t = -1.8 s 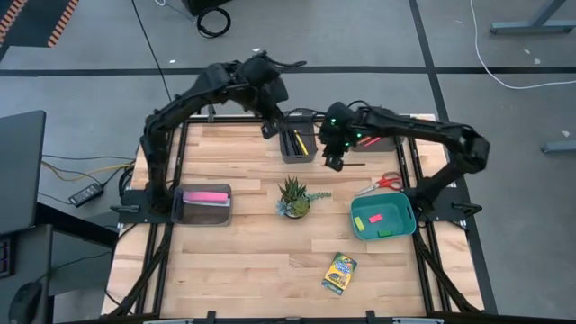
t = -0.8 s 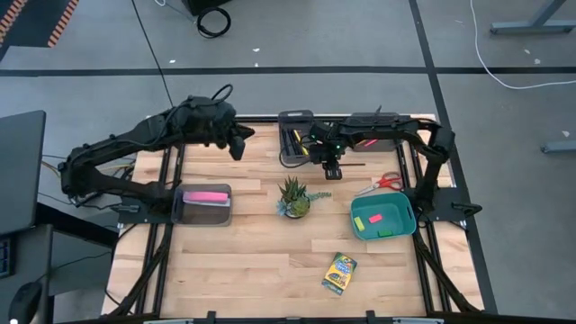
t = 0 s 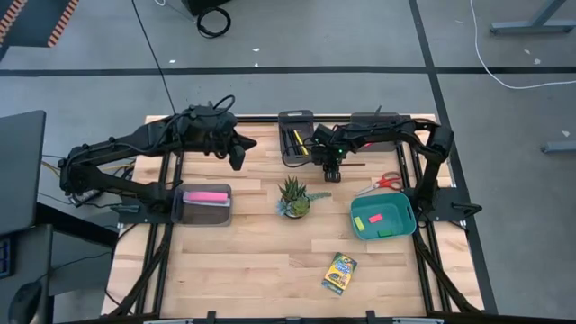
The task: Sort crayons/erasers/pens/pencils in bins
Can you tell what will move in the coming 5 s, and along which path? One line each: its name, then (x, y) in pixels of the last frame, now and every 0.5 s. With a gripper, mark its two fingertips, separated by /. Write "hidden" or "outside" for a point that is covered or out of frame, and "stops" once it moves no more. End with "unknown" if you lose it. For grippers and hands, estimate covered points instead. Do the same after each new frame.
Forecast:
dark brown pencil: (343, 165) (343, 166) (345, 169) (348, 173) (349, 175) stops
robot's left gripper: (257, 143)/(257, 143) (258, 147)/(258, 147) (258, 148)/(258, 148) (258, 152)/(259, 153) (258, 152)/(259, 153) (258, 152)/(259, 153) (258, 157)/(259, 158) (254, 156)/(255, 158) stops
robot's right gripper: (325, 171)/(325, 164) (327, 173)/(327, 168) (327, 173)/(327, 171) (326, 172)/(326, 171) (336, 170)/(336, 170) (344, 178)/(344, 173) (342, 175)/(343, 169) (343, 181)/(343, 174) stops

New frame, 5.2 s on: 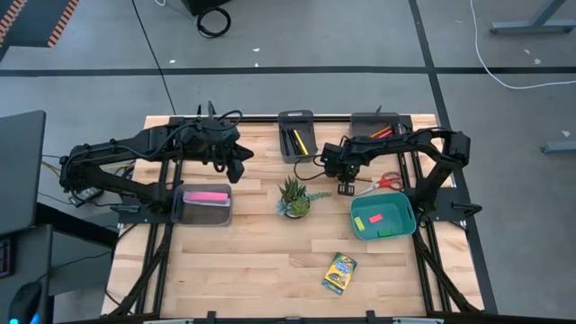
dark brown pencil: (349, 177) (357, 162) (374, 138) (379, 132) (378, 133) (378, 135) hidden hidden hidden hidden hidden
red-handled scissors: (383, 184) (383, 184) (383, 184) (383, 184) (383, 184) (383, 184) (383, 184) (383, 184) (383, 184) (381, 184) (353, 178)
robot's right gripper: (344, 179)/(344, 177) (346, 167)/(346, 165) (368, 137)/(368, 135) (370, 127)/(371, 125) (374, 123)/(376, 120) (367, 135)/(369, 132) (370, 168)/(373, 163) (383, 180)/(391, 175) (381, 181)/(389, 176) (376, 183)/(386, 181) (352, 175)/(360, 176)

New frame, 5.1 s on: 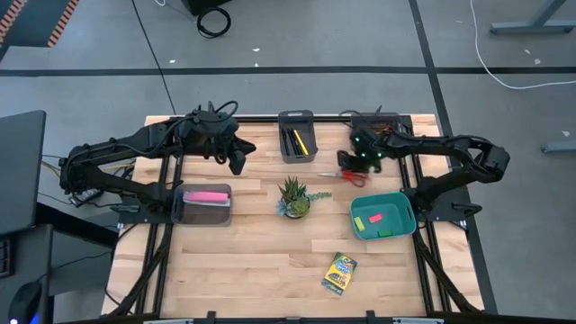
red-handled scissors: (347, 176) (346, 176) (345, 176) (345, 176) (345, 176) (345, 176) (346, 177) (343, 179) (332, 165) (311, 154) (300, 161)
robot's left gripper: (255, 146)/(256, 148) (255, 146)/(256, 148) (255, 146)/(256, 148) (255, 146)/(256, 148) (255, 146)/(257, 148) (255, 146)/(257, 148) (256, 148)/(257, 150) (256, 150)/(258, 152) (256, 150)/(258, 152) (242, 131)/(243, 134) (259, 113)/(262, 133)
robot's right gripper: (343, 171)/(351, 172) (330, 170)/(337, 170) (338, 167)/(341, 160) (349, 170)/(350, 161) (358, 186)/(358, 177) (356, 180)/(357, 171) (358, 184)/(359, 176) (357, 181)/(358, 177) (347, 169)/(347, 165) (326, 159)/(327, 155) (311, 157)/(311, 156)

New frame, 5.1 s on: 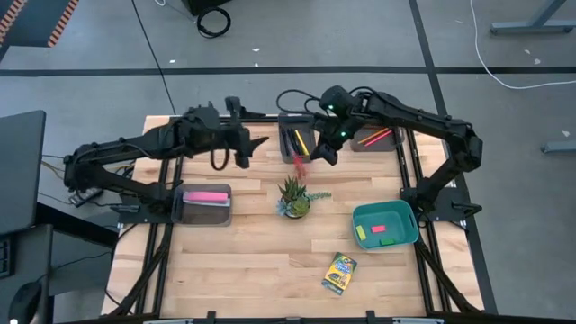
red-handled scissors: (298, 164) (305, 180) (305, 180) (305, 180) (305, 180) (305, 180) (310, 166) (302, 163) stops
robot's left gripper: (265, 113)/(268, 135) (259, 107)/(265, 128) (257, 110)/(265, 130) (255, 117)/(265, 135) (255, 117)/(265, 135) (255, 118)/(265, 135) (256, 115)/(265, 134) (276, 129)/(278, 149) (282, 143)/(281, 161) (276, 151)/(274, 162) (274, 157)/(274, 157)
robot's right gripper: (310, 159)/(310, 159) (319, 154)/(320, 152) (318, 175)/(319, 167) (319, 183)/(321, 174) (318, 185)/(320, 177) (321, 181)/(321, 177) (323, 172)/(323, 171) (314, 169)/(314, 167) (311, 162)/(311, 161) (310, 168)/(310, 166) (310, 168)/(310, 167)

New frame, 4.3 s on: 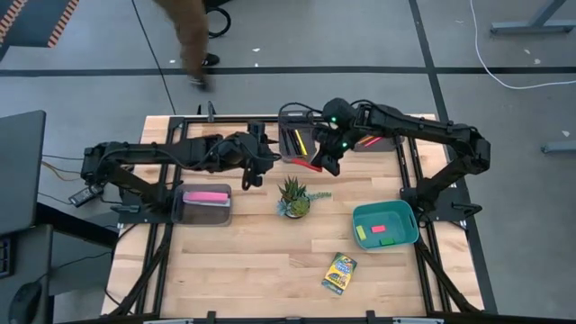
red-handled scissors: (300, 162) (300, 162) (300, 162) (301, 166) (301, 167) (259, 167) (226, 188) (208, 199) (206, 206) (208, 211) (209, 215)
robot's left gripper: (278, 141)/(277, 155) (274, 157)/(274, 158) (282, 148)/(282, 153) (286, 154)/(286, 160) (278, 162)/(278, 163) (245, 165)/(245, 165) (210, 195)/(210, 195) (183, 203)/(183, 203) (189, 209)/(190, 211) (192, 207)/(195, 217) (223, 207)/(224, 214)
robot's right gripper: (310, 167)/(310, 166) (310, 168)/(310, 167) (310, 168)/(310, 167) (313, 170)/(313, 169) (312, 170)/(312, 168) (312, 169)/(312, 163) (314, 168)/(314, 162) (315, 173)/(316, 168) (312, 180)/(315, 175) (314, 199)/(317, 194) (349, 242)/(347, 233)

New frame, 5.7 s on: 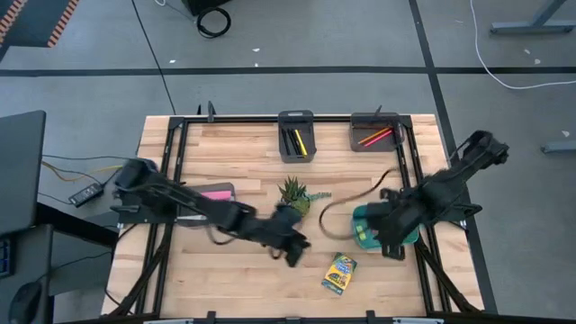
robot's left gripper: (304, 238)/(308, 244) (323, 254)/(329, 258) (325, 254)/(331, 260) (332, 260)/(338, 265) (333, 260)/(337, 265) (335, 265)/(340, 272) (339, 270)/(340, 272) (330, 263)/(330, 263) (312, 250)/(313, 251) (325, 262)/(335, 269) (327, 264)/(337, 270)
robot's right gripper: (374, 241)/(374, 228) (390, 218)/(389, 206) (388, 214)/(387, 202) (386, 211)/(385, 198) (386, 211)/(385, 198) stops

